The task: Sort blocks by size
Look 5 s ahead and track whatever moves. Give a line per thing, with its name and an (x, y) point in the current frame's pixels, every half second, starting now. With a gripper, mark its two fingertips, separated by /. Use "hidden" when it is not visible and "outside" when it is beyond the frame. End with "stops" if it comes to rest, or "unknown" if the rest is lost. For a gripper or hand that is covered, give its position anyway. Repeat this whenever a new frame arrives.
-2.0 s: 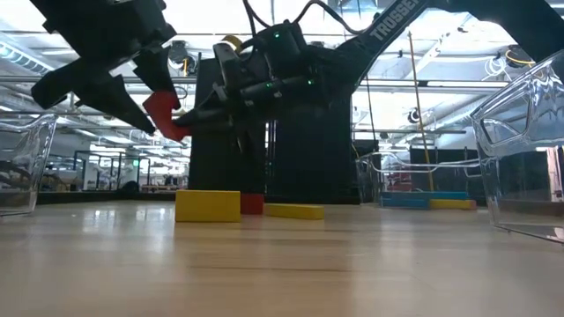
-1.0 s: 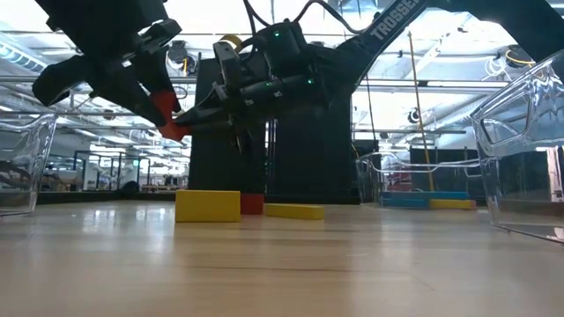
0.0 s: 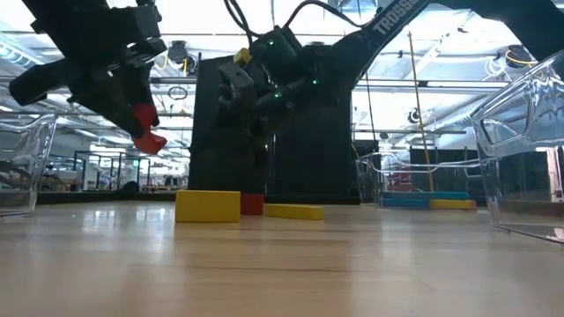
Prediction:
red arch block: (145, 129) (124, 114) (86, 82) (31, 75) hidden hidden hidden hidden hidden hidden hidden
robot's left gripper: (157, 125)/(144, 133) (137, 113)/(125, 117) (101, 84)/(86, 79) (50, 76)/(29, 65) (11, 46)/outside outside outside outside (17, 86)/outside (96, 60)/(77, 44) (112, 54)/(103, 41)
robot's right gripper: (191, 145)/(196, 156) (207, 133)/(212, 142) (212, 140)/(217, 147) (213, 141)/(219, 148) (216, 143)/(221, 150) (219, 145)/(224, 151) (218, 143)/(223, 150) (234, 164)/(239, 166) (243, 178)/(245, 179) (215, 158)/(219, 161) (216, 178)/(222, 180)

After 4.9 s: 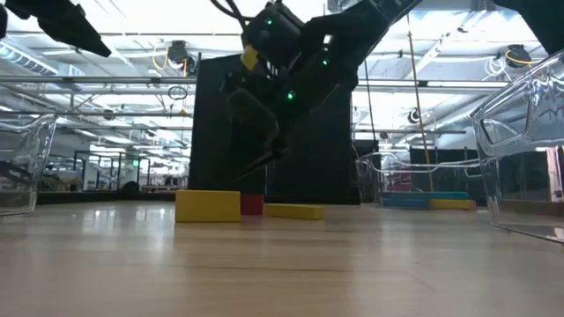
blue arch block: hidden hidden hidden hidden hidden hidden hidden (211, 193) (175, 131) (162, 101) (157, 86)
robot's left gripper: (109, 54)/(99, 40) (114, 61)/(109, 48) (46, 73)/outside (18, 86)/outside outside outside (75, 69)/(22, 42) (114, 54)/(78, 47) (130, 57)/(87, 69) (166, 70)/(130, 92) (174, 60)/(139, 83)
robot's right gripper: (217, 176)/(222, 178) (220, 192)/(226, 193) (230, 199)/(233, 199) (230, 199)/(232, 199) (230, 199)/(232, 199) (231, 199)/(233, 199) (232, 198)/(234, 198) (226, 191)/(229, 191) (191, 133)/(194, 136) (177, 103)/(179, 108) (171, 89)/(173, 95)

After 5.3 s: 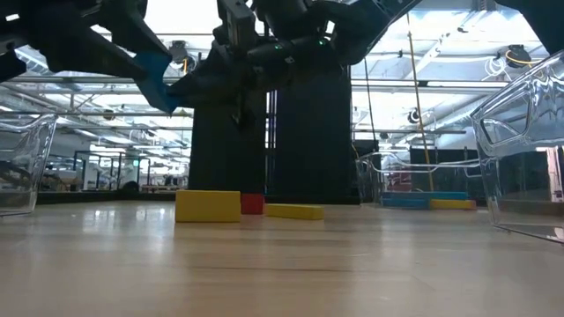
blue arch block: (157, 84) (157, 82) (155, 73) (149, 55) (139, 46) (120, 26) (79, 31) (34, 42) (1, 33) hidden hidden
robot's left gripper: (172, 58)/(150, 73) (172, 64)/(155, 75) (171, 45)/(157, 50) (165, 32)/(154, 30) (159, 23)/(150, 14) (142, 4)/outside (110, 15)/outside (72, 31)/(60, 12) outside outside outside
robot's right gripper: (171, 89)/(173, 95) (171, 89)/(173, 95) (171, 84)/(176, 97) (197, 115)/(203, 124) (214, 136)/(221, 143) (225, 144)/(233, 148) (258, 117)/(265, 120) (286, 105)/(291, 113) stops

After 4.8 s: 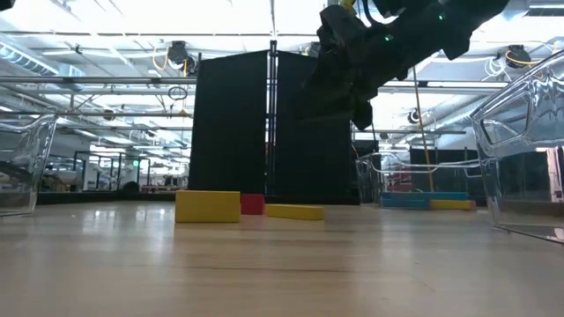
yellow arch block: (207, 206) (207, 206) (207, 206) (207, 206) (207, 206) (207, 206) (207, 206) (207, 206) (206, 205) (199, 171) (190, 144)
robot's left gripper: outside outside outside (81, 61)/(61, 46) (127, 35)/(123, 23) (144, 63)/(142, 55) (171, 86)/(161, 75) (177, 112)/(161, 97) (173, 121)/(155, 109) (168, 122)/(146, 107) (167, 118)/(142, 101)
robot's right gripper: (287, 108)/(292, 116) (288, 108)/(293, 117) (292, 120)/(297, 127) (259, 140)/(263, 145) (224, 162)/(230, 164) (236, 186)/(244, 185) (227, 195)/(235, 193) (221, 209)/(228, 205) (222, 216)/(227, 215) (214, 178)/(219, 178) (200, 148)/(207, 149)

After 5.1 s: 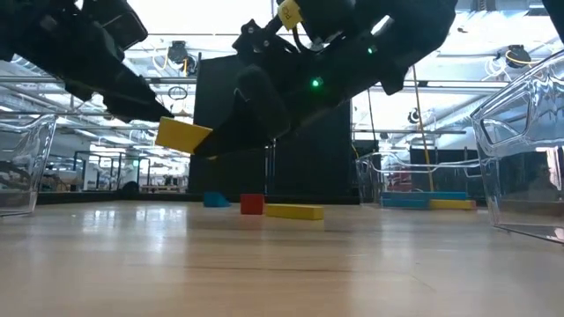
yellow arch block: (189, 138) (203, 108) (210, 99) (208, 97) (207, 95) (207, 92) (207, 91) (195, 87) (179, 83) hidden hidden
robot's left gripper: (171, 117)/(151, 97) (180, 125)/(174, 97) (194, 107)/(191, 75) (196, 109)/(195, 80) (202, 99)/(201, 73) (201, 99)/(199, 72) (201, 91)/(200, 76) (198, 91)/(195, 76) (158, 82)/(152, 67) (88, 57)/(77, 38) outside
robot's right gripper: (201, 147)/(208, 147) (215, 120)/(224, 114) (223, 110)/(231, 101) (221, 106)/(230, 97) (221, 104)/(229, 95) (220, 101)/(229, 91) (221, 99)/(230, 89) (226, 100)/(243, 84) (220, 104)/(240, 96) (219, 125)/(238, 125) (217, 124)/(236, 124)

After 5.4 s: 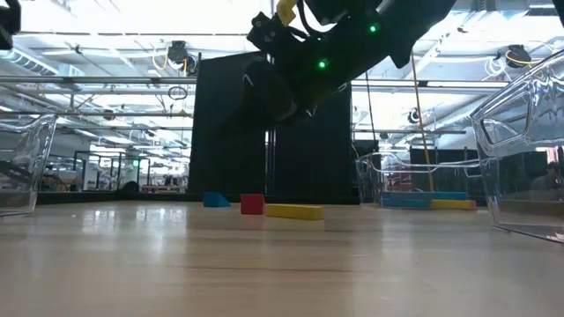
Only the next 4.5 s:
robot's left gripper: outside outside outside outside outside (57, 82)/(39, 73) (145, 76)/(139, 72) (191, 61)/(188, 58) (200, 101)/(198, 98) (204, 101)/(206, 98)
robot's right gripper: (222, 132)/(240, 131) (223, 132)/(241, 132) (224, 134)/(243, 135) (229, 144)/(248, 145) (227, 143)/(246, 148) (231, 146)/(250, 152) (215, 155)/(234, 158) (211, 169)/(227, 170) (213, 173)/(226, 174) (210, 184)/(224, 183)

